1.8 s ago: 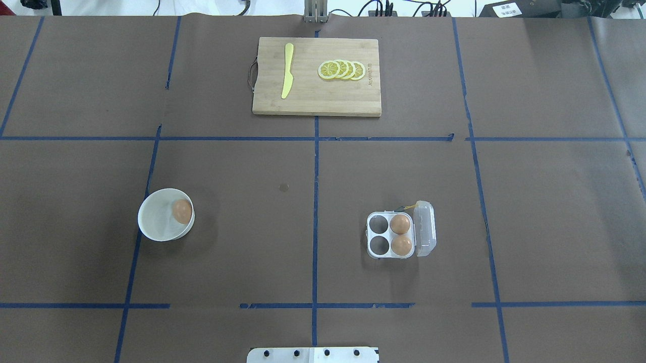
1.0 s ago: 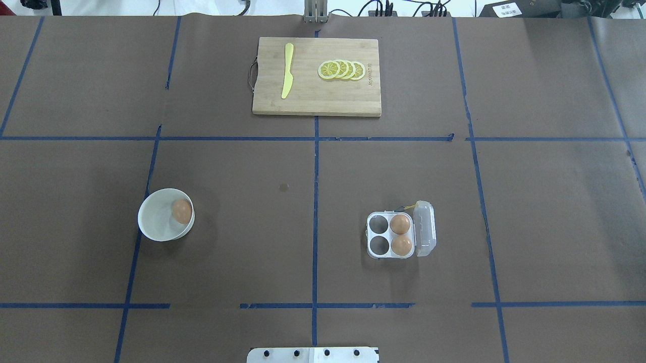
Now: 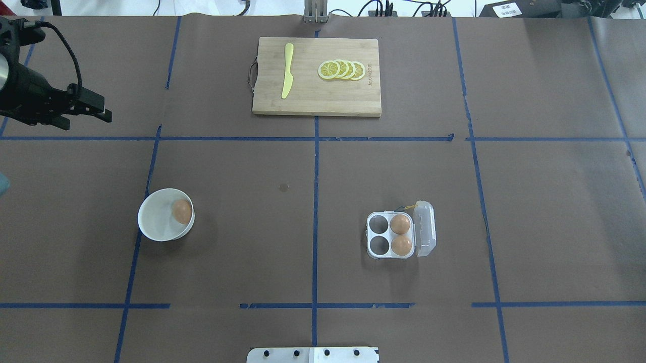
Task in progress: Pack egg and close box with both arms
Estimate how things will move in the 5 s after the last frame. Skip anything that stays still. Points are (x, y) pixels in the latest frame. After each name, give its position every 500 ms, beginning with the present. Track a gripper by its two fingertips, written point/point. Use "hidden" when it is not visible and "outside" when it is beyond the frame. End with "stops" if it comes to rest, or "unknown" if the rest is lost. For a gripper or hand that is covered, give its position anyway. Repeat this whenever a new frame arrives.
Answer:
robot's left gripper: (71, 126)/(111, 120) (120, 172)/(159, 157) (141, 195)/(176, 179) (150, 212)/(184, 197) (153, 219)/(185, 206) stops

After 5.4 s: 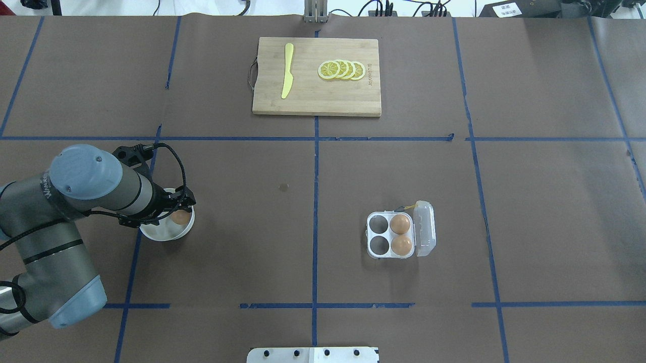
brown egg: (180, 214) (179, 216) (175, 217) (174, 215) (179, 209) (187, 203) (251, 185) (310, 193) (358, 213) (378, 222) (380, 223)
robot's left gripper: (158, 220)/(188, 209) (159, 222)/(189, 211) (165, 221)/(185, 213) (165, 218)/(184, 211) (161, 218)/(179, 210) (177, 205)/(196, 197) (239, 184)/(258, 176) (304, 190)/(323, 184) (350, 215)/(370, 209) (367, 225)/(386, 219) (368, 229)/(388, 224)

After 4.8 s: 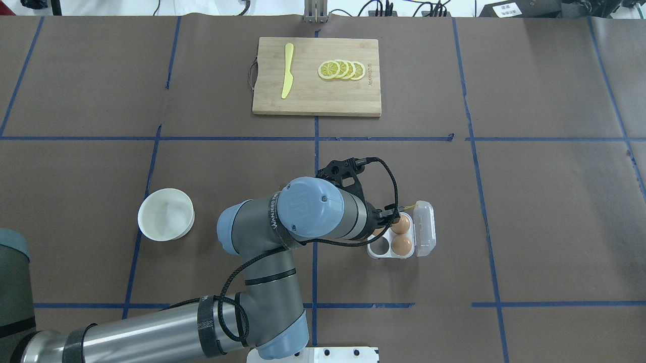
robot's left gripper: (368, 228)/(387, 223) (369, 230)/(389, 224) (362, 231)/(395, 222) (358, 217)/(397, 205) (321, 190)/(362, 179) (258, 155)/(302, 145) (203, 110)/(248, 104) (130, 61)/(177, 63) (80, 34)/(129, 39) (55, 20)/(105, 27) (43, 14)/(94, 22)
robot's right gripper: outside outside outside outside outside (641, 116)/outside (585, 148)/(593, 147) (529, 181)/(529, 181) (480, 210)/(480, 210) (455, 209)/(455, 209) (439, 213)/(439, 213)

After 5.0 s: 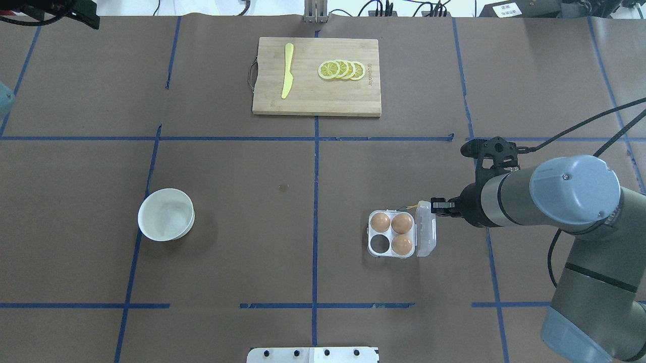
robot's left gripper: (44, 14)/(95, 23) (35, 9)/(86, 18) (32, 8)/(84, 16) (24, 12)/(76, 22) outside/(43, 26) outside outside outside outside outside outside
robot's right gripper: (440, 212)/(440, 212) (423, 217)/(423, 217) (404, 217)/(404, 217) (398, 207)/(398, 207) (389, 167)/(410, 171) (449, 101)/(488, 116) (544, 94)/(582, 99) (640, 105)/outside outside outside outside

